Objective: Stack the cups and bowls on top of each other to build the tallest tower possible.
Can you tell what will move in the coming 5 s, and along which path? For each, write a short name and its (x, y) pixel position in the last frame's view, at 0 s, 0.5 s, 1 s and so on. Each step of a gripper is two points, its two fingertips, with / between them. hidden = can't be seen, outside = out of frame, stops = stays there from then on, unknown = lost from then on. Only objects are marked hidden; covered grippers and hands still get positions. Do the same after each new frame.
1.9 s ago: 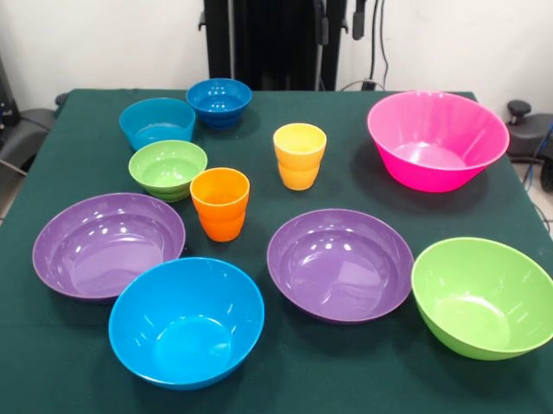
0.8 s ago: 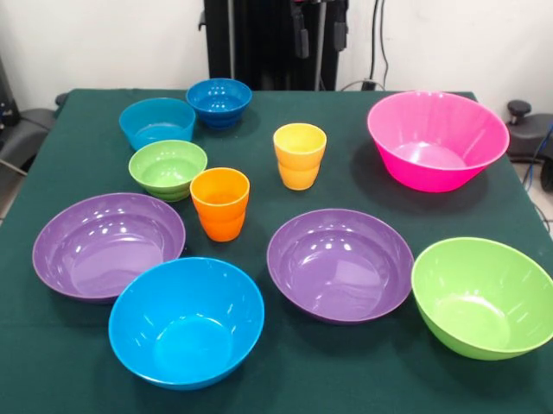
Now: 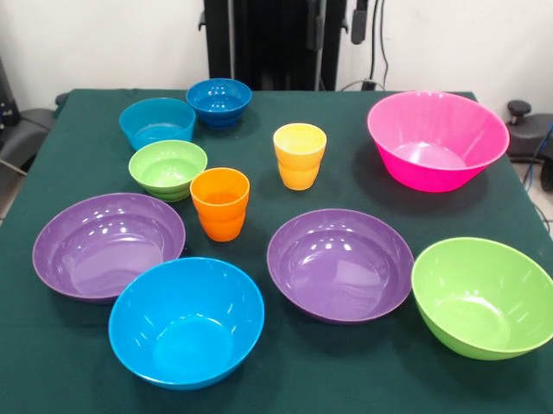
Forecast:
gripper: (356, 42)/(326, 47) (359, 61)/(322, 66) (336, 101)/(294, 107) (317, 128)/(272, 136) (307, 143)/(260, 153) (291, 158)/(245, 169) (260, 169)/(214, 180) (253, 185)/(209, 196) (257, 186)/(214, 197) (268, 159)/(227, 171) (275, 144)/(235, 154)

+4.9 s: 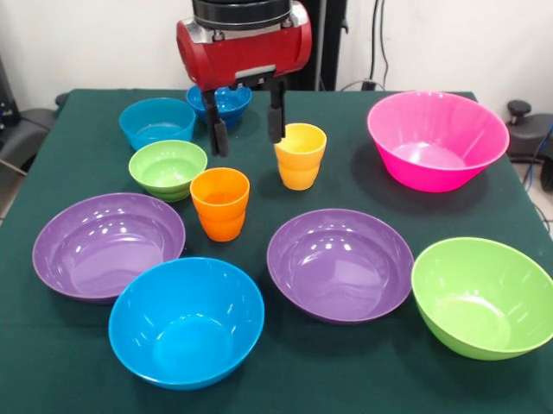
gripper: (272, 144)/(231, 154) (277, 151)/(237, 162) (272, 167)/(233, 178) (263, 170)/(225, 181) (269, 172)/(234, 183) (285, 173)/(252, 184) (288, 171)/(255, 183) (273, 179)/(240, 190) (257, 183)/(225, 193) (258, 181)/(228, 191) (260, 177)/(231, 187)

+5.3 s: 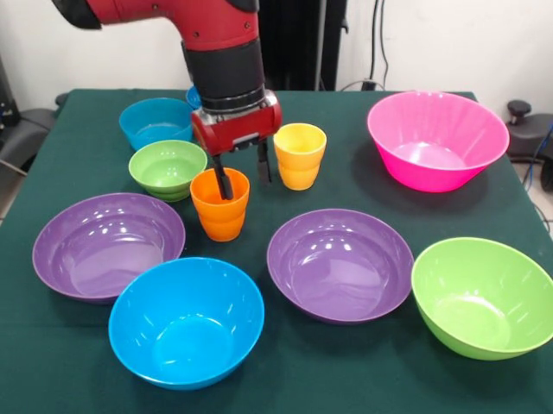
orange cup: (220, 204) (225, 203) (235, 202) (226, 204) (235, 194) (241, 156) (232, 106) (256, 71) (285, 52) (298, 56) (288, 75)
gripper: (266, 185)/(238, 196) (279, 193)/(253, 204) (279, 195)/(253, 206) (256, 202)/(256, 202) (267, 196)/(267, 196) (274, 158)/(274, 158) (264, 111)/(264, 111) (285, 73)/(285, 73) (317, 55)/(317, 55) (327, 61)/(327, 61) (316, 81)/(316, 81)

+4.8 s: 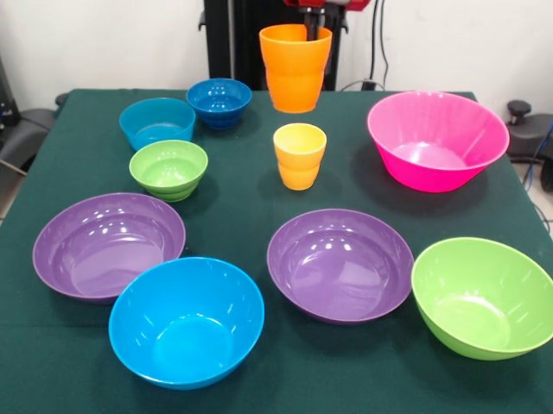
orange cup: (296, 67) (276, 85) (273, 98) (273, 104) (275, 98) (276, 98) (285, 98) (298, 97) (311, 99) (309, 106) (303, 109)
gripper: (320, 76)/(320, 76) (302, 93)/(302, 93) (295, 107)/(295, 107) (300, 107)/(300, 107) (303, 101)/(303, 101) (299, 103)/(299, 103) (308, 102)/(308, 102) (322, 100)/(322, 100) (336, 102)/(336, 102) (330, 110)/(330, 110) (324, 111)/(324, 111)

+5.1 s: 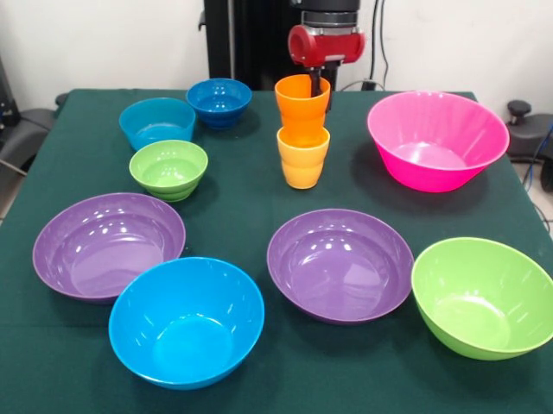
orange cup: (302, 110) (302, 111) (302, 115) (304, 118) (305, 121) (306, 124) (307, 128) (309, 131) (312, 135) (311, 136) (303, 136)
gripper: (324, 111)/(324, 111) (323, 112)/(323, 112) (324, 117)/(324, 117) (327, 120)/(327, 120) (327, 122)/(327, 122) (328, 125)/(328, 125) (330, 129)/(330, 129) (332, 134)/(332, 134) (334, 138)/(334, 138) (334, 139)/(334, 139) (327, 140)/(327, 140)

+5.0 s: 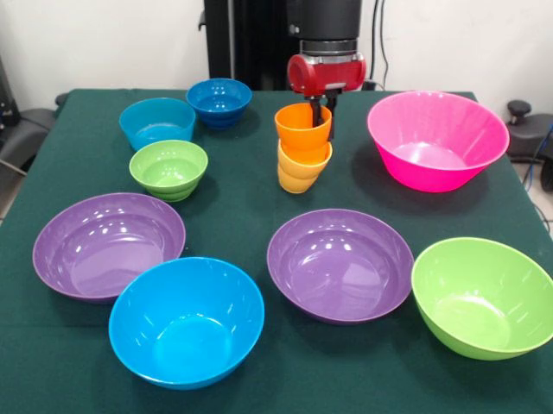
orange cup: (303, 136) (295, 139) (293, 140) (291, 139) (292, 138) (291, 138) (292, 138) (293, 138) (294, 138) (293, 141) (290, 148)
yellow cup: (303, 161) (296, 164) stops
gripper: (324, 140)/(324, 140) (316, 143)/(316, 143) (316, 143)/(316, 143) (314, 142)/(314, 142) (312, 140)/(302, 141) (314, 139)/(291, 142) (317, 140)/(293, 143) stops

